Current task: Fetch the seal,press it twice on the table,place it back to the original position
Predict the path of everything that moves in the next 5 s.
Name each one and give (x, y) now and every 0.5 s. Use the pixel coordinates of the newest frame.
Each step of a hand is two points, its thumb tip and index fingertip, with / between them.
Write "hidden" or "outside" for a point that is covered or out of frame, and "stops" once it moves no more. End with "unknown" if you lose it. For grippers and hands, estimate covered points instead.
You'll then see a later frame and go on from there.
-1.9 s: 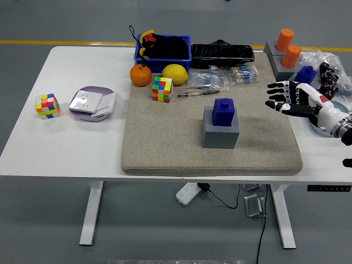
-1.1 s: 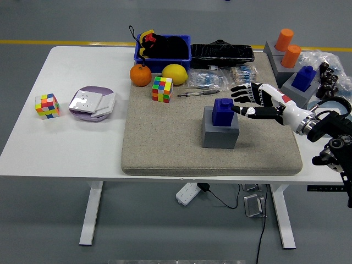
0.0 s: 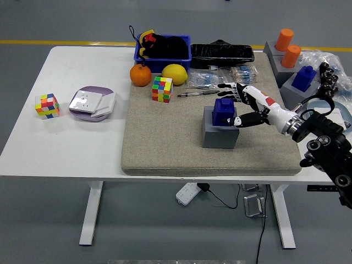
blue square seal: (223, 113) (223, 113) (224, 112) (227, 107) (241, 97) (264, 102) (263, 122) (263, 128) (265, 117) (251, 87) (233, 96)
robot hand: (222, 120)/(218, 86) (222, 122)/(216, 91) (222, 119)/(217, 96) (224, 111)/(219, 93) (240, 102)/(235, 82) (263, 108)/(259, 87) (261, 126)/(257, 108) (261, 132)/(257, 114) (263, 120)/(259, 103) (250, 91)/(247, 71) (232, 101)/(227, 82)

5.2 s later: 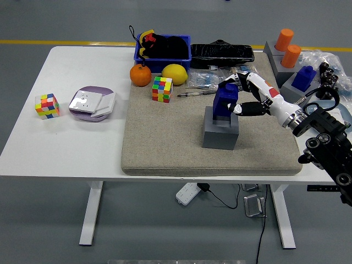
blue square seal: (225, 100) (225, 106) (225, 110) (224, 112) (223, 113) stops
robot hand: (225, 105)/(219, 86) (224, 110)/(218, 92) (224, 114)/(219, 95) (223, 116)/(217, 98) (221, 118)/(215, 99) (220, 119)/(214, 98) (219, 121)/(213, 95) (218, 119)/(215, 88) (229, 113)/(232, 77) (266, 101)/(275, 69) (307, 92)/(322, 62)

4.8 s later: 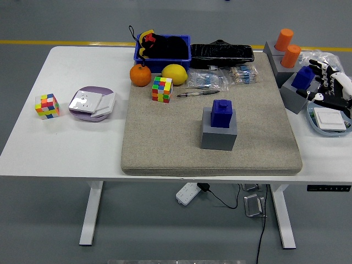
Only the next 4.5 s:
robot hand: (297, 91)/(310, 62) (322, 92)/(340, 64) (334, 98)/(351, 75) (337, 99)/(351, 75) (341, 99)/(351, 75) (343, 99)/(351, 75) (345, 99)/(351, 75) (344, 99)/(351, 75) (346, 97)/(351, 73) (346, 95)/(351, 72)

